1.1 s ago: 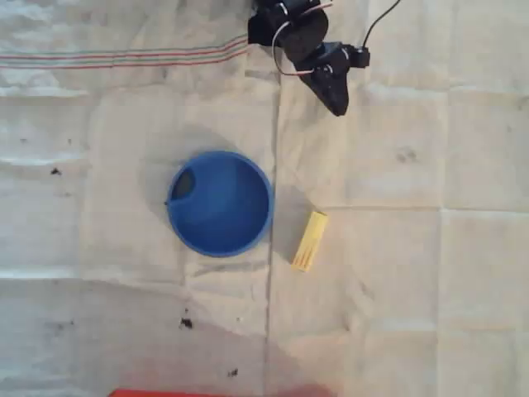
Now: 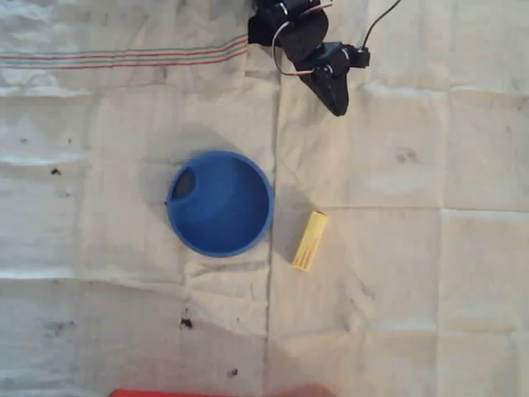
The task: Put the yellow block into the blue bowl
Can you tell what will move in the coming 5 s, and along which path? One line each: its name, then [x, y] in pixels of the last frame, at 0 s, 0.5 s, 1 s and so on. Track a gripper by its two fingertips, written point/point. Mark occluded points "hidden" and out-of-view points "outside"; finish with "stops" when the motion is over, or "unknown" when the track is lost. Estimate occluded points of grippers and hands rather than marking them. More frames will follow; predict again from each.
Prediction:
yellow block: [310, 241] [310, 241] [310, 241] [310, 241] [310, 241] [310, 241] [311, 241] [309, 240] [307, 240] [303, 239] [281, 239]
gripper: [338, 116]/[338, 116] [338, 116]/[338, 116] [341, 119]/[341, 119] [345, 182]/[345, 182] [316, 216]/[318, 216] [306, 218]/[326, 227] [301, 216]/[320, 225] [300, 220]/[320, 228] [305, 228]/[324, 235] [304, 226]/[310, 228] [306, 235]/[311, 237]

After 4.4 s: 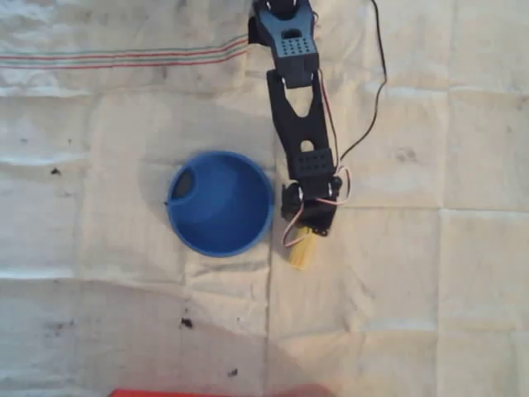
yellow block: [306, 239] [284, 239] [261, 240] [239, 240] [230, 223] [221, 206] [230, 214] [229, 212] stops
gripper: [304, 226]/[314, 230] [305, 234]/[311, 236] [301, 236]/[306, 238] [239, 232]/[244, 236] [230, 207]/[235, 211] [225, 193]/[229, 197] [225, 193]/[236, 204] [225, 192]/[225, 193] [229, 176]/[230, 176] [293, 119]/[293, 119] [302, 98]/[302, 98]

